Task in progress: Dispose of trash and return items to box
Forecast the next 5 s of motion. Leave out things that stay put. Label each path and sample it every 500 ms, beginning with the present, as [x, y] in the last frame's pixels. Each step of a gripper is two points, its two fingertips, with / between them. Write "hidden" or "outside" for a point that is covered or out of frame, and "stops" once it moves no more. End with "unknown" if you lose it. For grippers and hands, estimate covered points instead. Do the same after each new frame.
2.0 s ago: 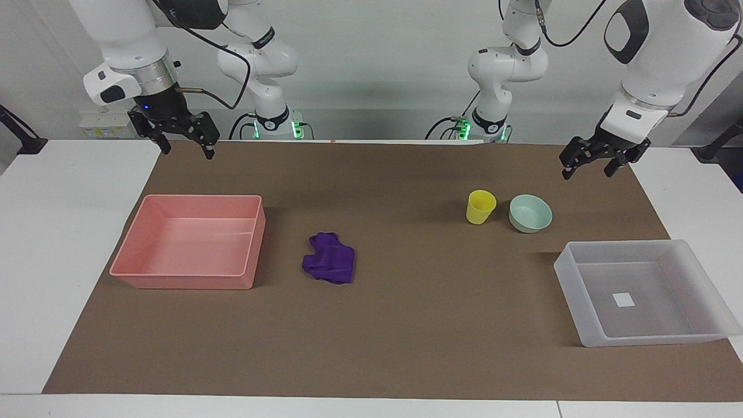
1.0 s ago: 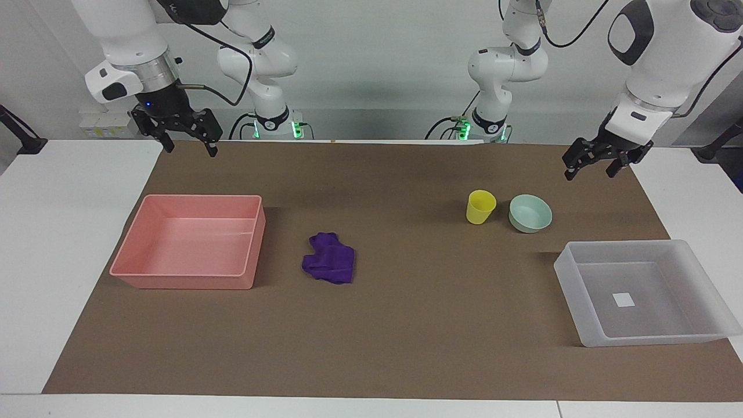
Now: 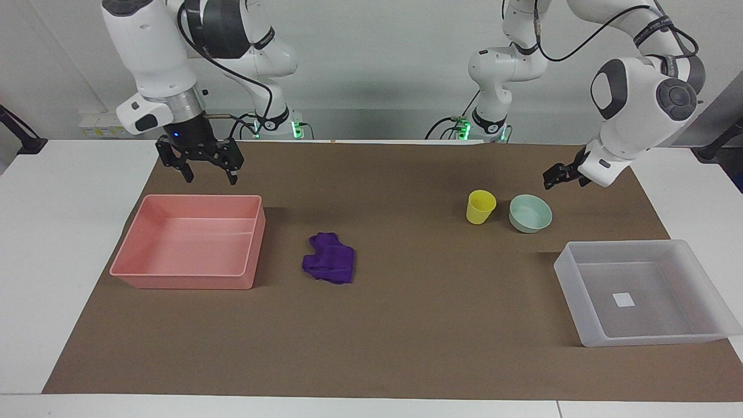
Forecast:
purple cloth: [329, 258] [329, 258] [329, 259] [329, 260] [316, 244] [250, 210] [191, 216] [202, 240] stops
pale green bowl: [531, 214] [531, 214] [532, 214] [572, 195] [630, 228] [623, 267] [616, 284] [616, 291] stops
robot's left gripper: [539, 198]/[568, 195] [531, 210]/[554, 209] [543, 216]/[545, 216] [584, 196]/[584, 196] [643, 224]/[644, 224] [641, 271]/[641, 271] [629, 282]/[630, 282] [630, 287]/[644, 285] [632, 253]/[662, 251] [544, 202]/[574, 200] [496, 193]/[525, 194]
robot's right gripper: [241, 219]/[280, 220] [298, 255]/[333, 253] [318, 268]/[348, 265] [325, 267]/[329, 266] [314, 245]/[317, 245] [253, 204]/[257, 204] [176, 218]/[180, 218] [193, 244]/[196, 245] [188, 246]/[212, 248] [205, 226]/[241, 231] [184, 176]/[224, 182]

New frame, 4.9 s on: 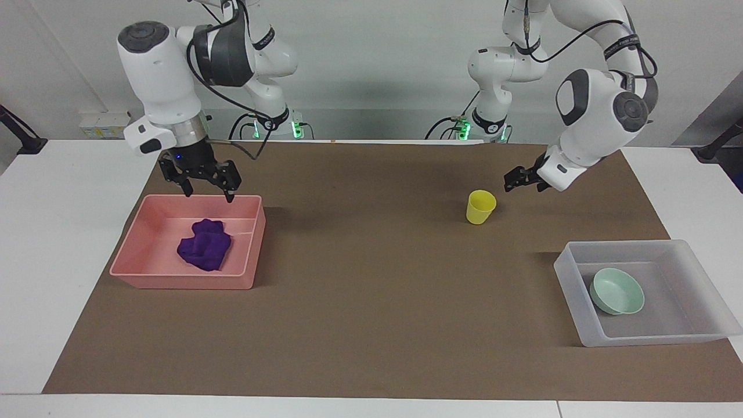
yellow cup: [481, 207] [481, 207] [482, 206] [525, 207] [611, 226] [635, 251] [627, 276] [625, 286] stops
robot's left gripper: [501, 191]/[531, 191] [487, 204]/[508, 204] [491, 208]/[493, 208] [538, 202]/[539, 202] [635, 230]/[636, 230] [634, 270]/[635, 269] [629, 278]/[639, 272] [644, 260]/[666, 249] [585, 197]/[621, 188] [570, 182]/[605, 173] [564, 168]/[599, 163]
robot's right gripper: [187, 186]/[227, 191] [167, 138]/[210, 143] [173, 140]/[216, 144] [174, 141]/[216, 145] [176, 141]/[217, 145] [173, 143]/[214, 147] stops

